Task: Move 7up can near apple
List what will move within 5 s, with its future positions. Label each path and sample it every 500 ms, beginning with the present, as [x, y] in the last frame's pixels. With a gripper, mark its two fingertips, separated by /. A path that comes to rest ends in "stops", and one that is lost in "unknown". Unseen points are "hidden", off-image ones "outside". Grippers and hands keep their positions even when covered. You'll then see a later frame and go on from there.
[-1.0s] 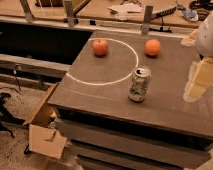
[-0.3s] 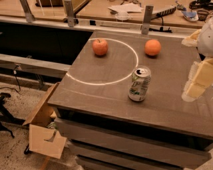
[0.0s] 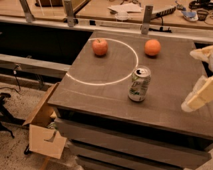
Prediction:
7up can: [139, 84] [139, 84] [139, 84] [139, 84] [139, 84] [136, 79] [132, 75] [128, 67] [125, 51] [122, 50] [115, 47]
robot gripper: [184, 108]/[191, 53] [167, 105]/[185, 60] [160, 103]/[181, 60] [154, 104]/[175, 64] [139, 106]/[160, 70] [132, 94]/[150, 66] [124, 82]/[140, 62] [118, 69]/[133, 55] [115, 51]/[129, 40] [112, 49]/[125, 39] [107, 45]/[119, 37]

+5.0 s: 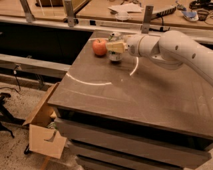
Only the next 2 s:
robot gripper: [107, 45]/[119, 37] [106, 48]/[121, 38] [105, 55]/[129, 41] [119, 60]/[149, 40] [133, 65]/[169, 39]

